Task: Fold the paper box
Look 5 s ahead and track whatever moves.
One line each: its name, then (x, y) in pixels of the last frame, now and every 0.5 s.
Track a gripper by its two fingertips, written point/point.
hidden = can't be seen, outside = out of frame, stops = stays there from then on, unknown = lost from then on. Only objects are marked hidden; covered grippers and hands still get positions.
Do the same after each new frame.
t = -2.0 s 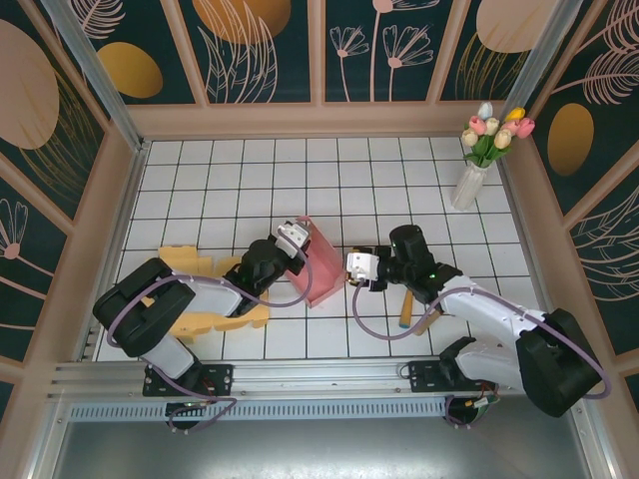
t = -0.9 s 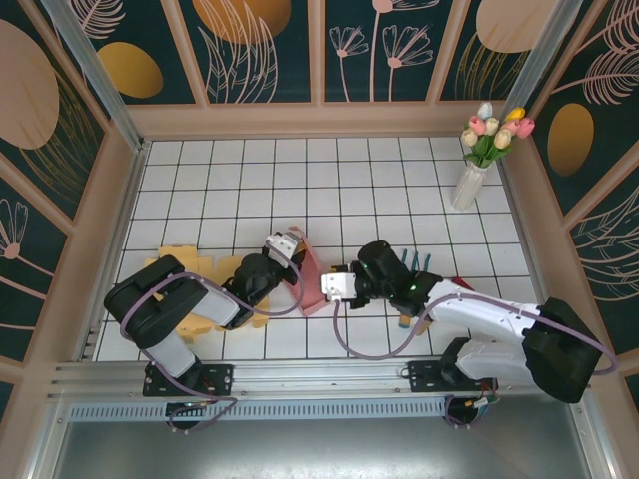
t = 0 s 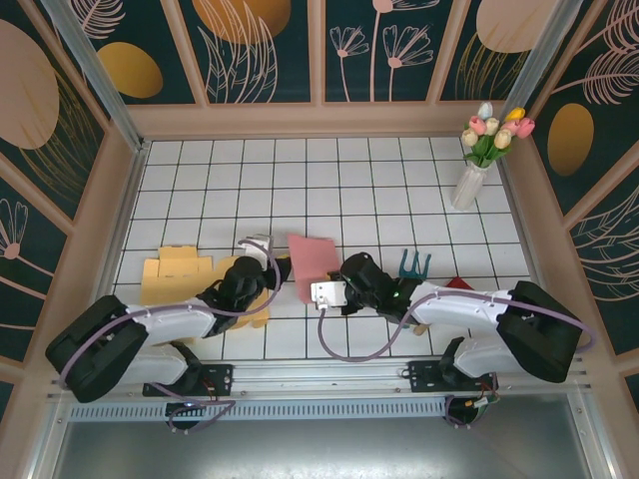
robot's left gripper: (269, 252)/(286, 256) (255, 239)/(274, 239) (280, 234)/(300, 237) (272, 249)/(292, 251) (272, 250)/(292, 252) (270, 254)/(289, 256) (257, 245)/(290, 240) (263, 263)/(297, 262) (271, 254)/(304, 260) (277, 254)/(309, 262) (280, 262)/(312, 267)
robot's right gripper: (329, 291)/(328, 280) (330, 292)/(329, 279) (331, 290)/(330, 276) (332, 258)/(352, 249) (331, 276)/(350, 286) (329, 273)/(346, 284) (333, 270)/(351, 280) (331, 267)/(350, 272) (336, 268)/(356, 272) (336, 272)/(356, 275) (335, 274)/(355, 276)

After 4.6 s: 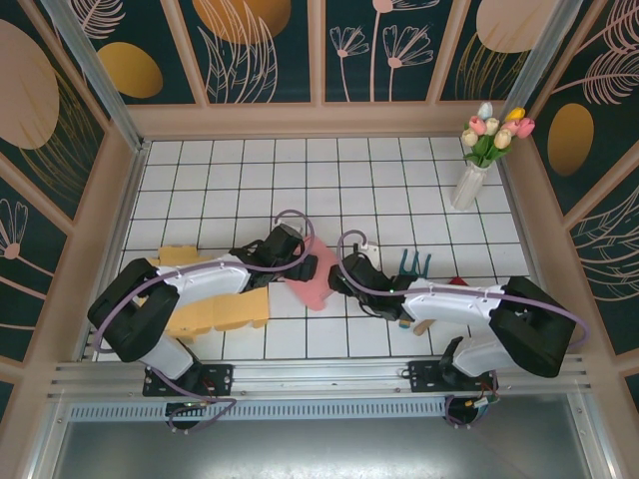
pink paper box: (313, 273) (319, 275) (323, 275) (324, 275) (323, 273) (323, 272) (323, 270) (322, 268) (321, 266) stops
robot's left gripper: (277, 254)/(309, 262) (281, 261)/(313, 267) (285, 266)/(317, 270) (287, 271)/(310, 271) (284, 273)/(313, 269) (284, 272)/(313, 266) (283, 271)/(311, 265) (283, 271)/(311, 264) (283, 270)/(311, 263) (282, 265)/(310, 259) (280, 263)/(310, 259)
robot's right gripper: (336, 272)/(356, 275) (335, 274)/(355, 276) (336, 276)/(357, 277) (340, 273)/(360, 275) (337, 270)/(358, 272) (335, 267)/(355, 268) (336, 267)/(356, 268) (329, 283)/(347, 284) (333, 289)/(349, 292) (330, 289)/(343, 291) (329, 288)/(342, 290)

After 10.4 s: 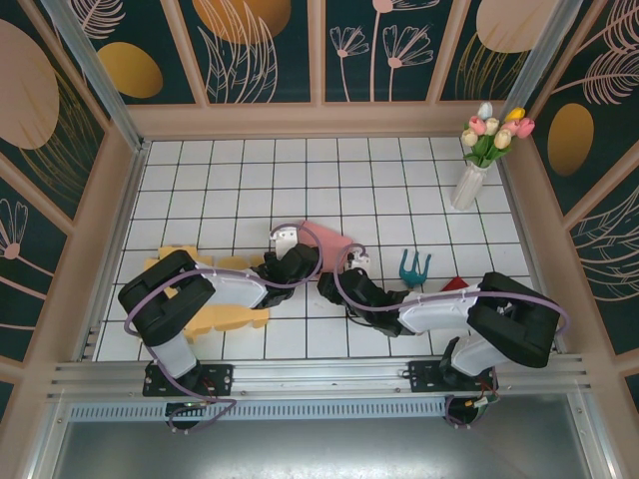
robot's left gripper: (281, 254)/(311, 251) (281, 253)/(311, 250) (281, 252)/(311, 249) (281, 252)/(312, 249) (283, 250)/(313, 246) (285, 247)/(314, 244) (286, 245)/(315, 243) (288, 254)/(319, 254) (276, 240)/(309, 238) (290, 233)/(319, 235) (311, 239)/(334, 241)
robot's right gripper: (323, 277)/(335, 280) (326, 277)/(335, 279) (331, 274)/(340, 275) (332, 274)/(341, 274) (336, 270)/(345, 270) (344, 262)/(353, 263) (346, 254)/(356, 255) (354, 243)/(364, 244) (361, 250)/(362, 250) (356, 244)/(357, 244) (352, 239)/(352, 239)

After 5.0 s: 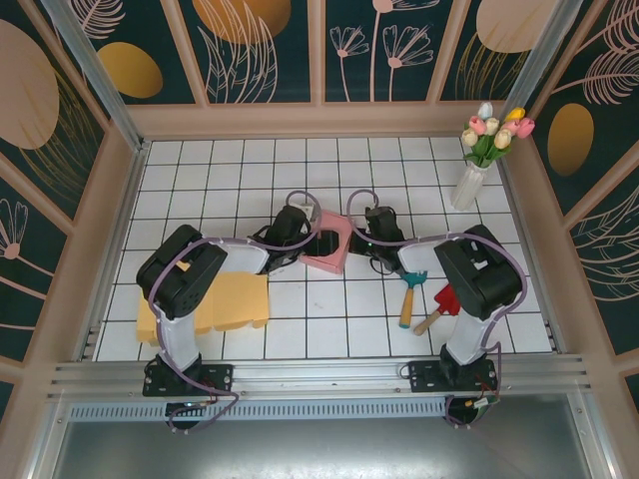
pink paper box: (329, 242) (331, 243) (333, 244) (331, 244) (329, 244) (327, 243) (326, 243) (328, 241) (355, 221) (379, 203) (384, 201)
robot's left gripper: (312, 239)/(336, 240) (302, 238)/(330, 237) (299, 251)/(326, 250) (305, 252)/(329, 249) (300, 248)/(325, 242) (273, 245)/(301, 237) (285, 263)/(310, 254) (297, 260)/(321, 252) (322, 228)/(349, 223) (351, 200)/(379, 199) (350, 190)/(378, 189)
robot's right gripper: (353, 238)/(354, 238) (367, 243)/(368, 243) (357, 269)/(358, 269) (337, 272)/(338, 272) (335, 270)/(336, 270) (340, 240)/(357, 238) (341, 218)/(357, 213) (334, 223)/(349, 218) (362, 207)/(377, 206) (393, 191)/(409, 194) (401, 190)/(417, 195)

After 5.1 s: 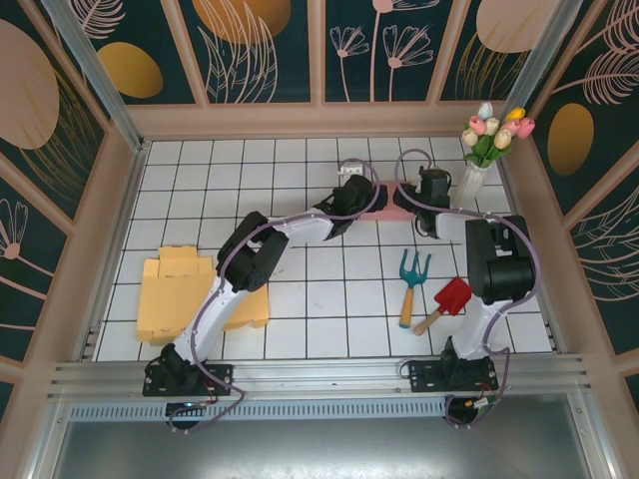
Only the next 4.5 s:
yellow flat box blank: (202, 294) (202, 294) (202, 294) (202, 294) (197, 296) (241, 276) (289, 272) (293, 273) (294, 273) (295, 279)
robot's left gripper: (350, 190)/(378, 189) (313, 190)/(344, 186) (210, 257)/(239, 244) (207, 278)/(230, 267) (207, 280)/(230, 269) (207, 281)/(230, 269) (218, 286)/(244, 275) (229, 292)/(252, 281) (231, 294)/(247, 286) (235, 287)/(235, 287)
robot's right gripper: (401, 190)/(417, 195) (382, 166)/(402, 167) (310, 230)/(327, 227) (265, 274)/(279, 273) (249, 275)/(260, 274) (274, 274)/(275, 274) (346, 280)/(349, 282) (354, 274)/(364, 276) (357, 277)/(368, 279) (340, 279)/(353, 279)

